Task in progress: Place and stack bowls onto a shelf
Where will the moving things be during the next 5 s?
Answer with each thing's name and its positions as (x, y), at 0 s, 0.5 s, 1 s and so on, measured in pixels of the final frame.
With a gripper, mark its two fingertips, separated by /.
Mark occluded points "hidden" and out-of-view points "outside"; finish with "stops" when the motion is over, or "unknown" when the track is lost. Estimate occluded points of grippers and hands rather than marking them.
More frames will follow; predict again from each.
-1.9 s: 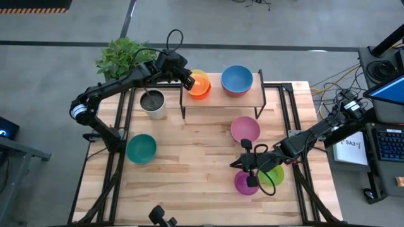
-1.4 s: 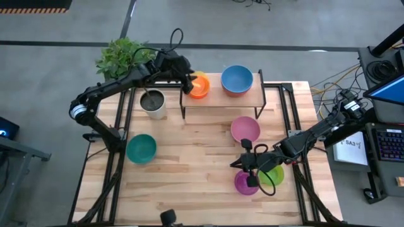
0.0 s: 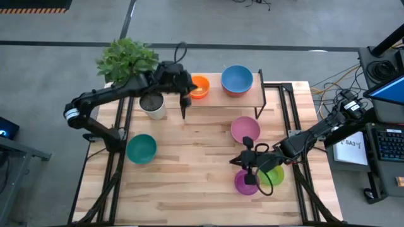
large pink bowl: (246, 130) (246, 130) (246, 130) (245, 130) (245, 129) (244, 129) (236, 123) (230, 97) (230, 84) (233, 81) (237, 77)
robot's left gripper: (197, 87)/(197, 87) (189, 120)/(189, 120) (178, 116)/(178, 116) stops
robot's right gripper: (230, 162)/(230, 162) (229, 148)/(229, 148) (232, 135)/(232, 135) (237, 136)/(237, 135) (232, 138)/(237, 134) (233, 137)/(234, 137) (219, 150)/(219, 150) (216, 121)/(216, 121) (232, 89)/(232, 89) (232, 86)/(233, 85) (227, 85)/(228, 82)

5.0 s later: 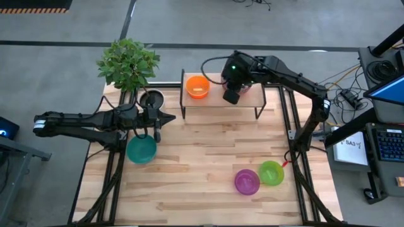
small purple bowl: (247, 182) (247, 182) (247, 182) (247, 182) (247, 182) (247, 182) (247, 182) (247, 182) (239, 173) (224, 153) (212, 137)
robot's left gripper: (175, 116)/(175, 116) (175, 116)/(175, 116) (175, 116)/(175, 116) (175, 116)/(175, 116) (180, 128)/(180, 128) (186, 143)/(186, 143) (188, 144)/(188, 144) (189, 144)/(189, 144) (189, 143)/(189, 143) (190, 133)/(191, 138) (196, 131)/(198, 139)
robot's right gripper: (227, 85)/(228, 82) (218, 73)/(218, 73) (222, 74)/(222, 74) (226, 83)/(226, 83) (229, 122)/(229, 122) (232, 154)/(232, 154) (242, 169)/(242, 168) (246, 173)/(246, 168) (243, 168)/(243, 168) (228, 134)/(228, 134) (215, 128)/(215, 128)

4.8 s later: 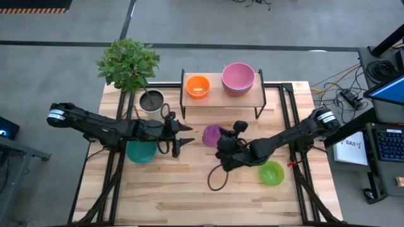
small purple bowl: (213, 136) (210, 138) (207, 140) (201, 146) (194, 153) (197, 131) (198, 96) (198, 83) stops
robot's left gripper: (193, 129)/(194, 138) (198, 131)/(200, 138) (199, 132)/(199, 133) (199, 133)/(199, 133) (191, 142)/(191, 142) (190, 124)/(190, 124) (187, 82)/(187, 82) (188, 73)/(188, 73) (189, 72)/(189, 72) (190, 71)/(193, 75) (191, 69)/(191, 69)
robot's right gripper: (220, 128)/(220, 128) (213, 128)/(213, 128) (210, 130)/(211, 129) (209, 133)/(211, 128) (212, 136)/(215, 131) (234, 132)/(237, 128) (236, 136)/(237, 133) (240, 136)/(241, 133) stops

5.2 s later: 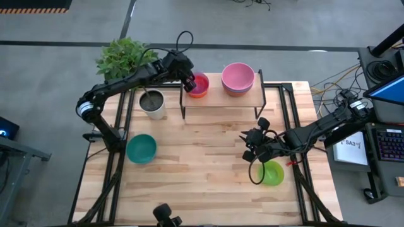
large teal bowl: (141, 149) (141, 149) (141, 149) (141, 149) (141, 149) (143, 148) (156, 147) (182, 134) (210, 101) (222, 73) (228, 74)
robot's left gripper: (191, 71)/(191, 71) (196, 82)/(196, 82) (184, 131)/(184, 131) (153, 153)/(153, 153) (152, 154)/(156, 157) (155, 156)/(158, 159) (162, 162)/(162, 162) (188, 155)/(188, 155) (210, 120)/(210, 120) (222, 90)/(222, 90) (233, 84)/(233, 84)
robot's right gripper: (239, 136)/(241, 133) (240, 136)/(241, 133) (234, 142)/(235, 139) (233, 142)/(234, 139) (230, 136)/(231, 133) (230, 137)/(231, 134) (232, 145)/(232, 142) (233, 156)/(232, 153) (239, 161)/(239, 158) stops

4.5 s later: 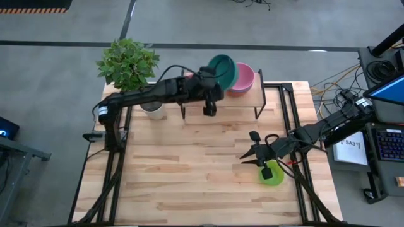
large teal bowl: (222, 73) (228, 74) (234, 75) stops
robot's left gripper: (222, 90)/(222, 90) (233, 84)/(233, 84) (234, 86)/(234, 86) (235, 83)/(235, 88) (217, 83)/(217, 90) (204, 112)/(204, 118) (191, 137)/(191, 144) (182, 144)/(182, 150) (176, 134)/(176, 140) stops
robot's right gripper: (241, 163)/(240, 160) (241, 163)/(240, 160) (241, 163)/(240, 160) (241, 162)/(240, 159) (235, 135)/(236, 133) (240, 81)/(240, 81) (242, 79)/(242, 79) (234, 101)/(234, 101) (240, 155)/(240, 155) (253, 171)/(258, 169) (257, 176)/(262, 172)

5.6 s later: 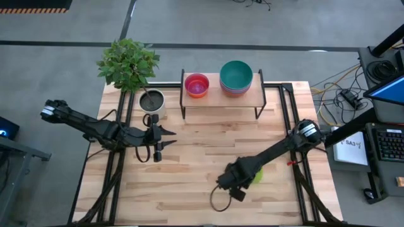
small green bowl: (251, 172) (202, 128) (195, 82) (197, 77) (197, 81) stops
robot's left gripper: (176, 134)/(177, 140) (169, 132)/(170, 137) (164, 130)/(165, 135) (164, 130)/(165, 135) (164, 130)/(165, 135) (164, 130)/(165, 135) (159, 131)/(160, 136) (154, 128)/(154, 133) (154, 124)/(155, 127) (159, 122)/(159, 122) (159, 132)/(159, 132)
robot's right gripper: (246, 183)/(246, 183) (203, 142)/(203, 142) (196, 95)/(196, 94) (201, 90)/(201, 90) (202, 88)/(202, 86) (197, 94)/(197, 91) (202, 125)/(201, 122) (230, 134)/(229, 131) (250, 137)/(250, 134) (259, 136)/(258, 134) (256, 139)/(255, 136)

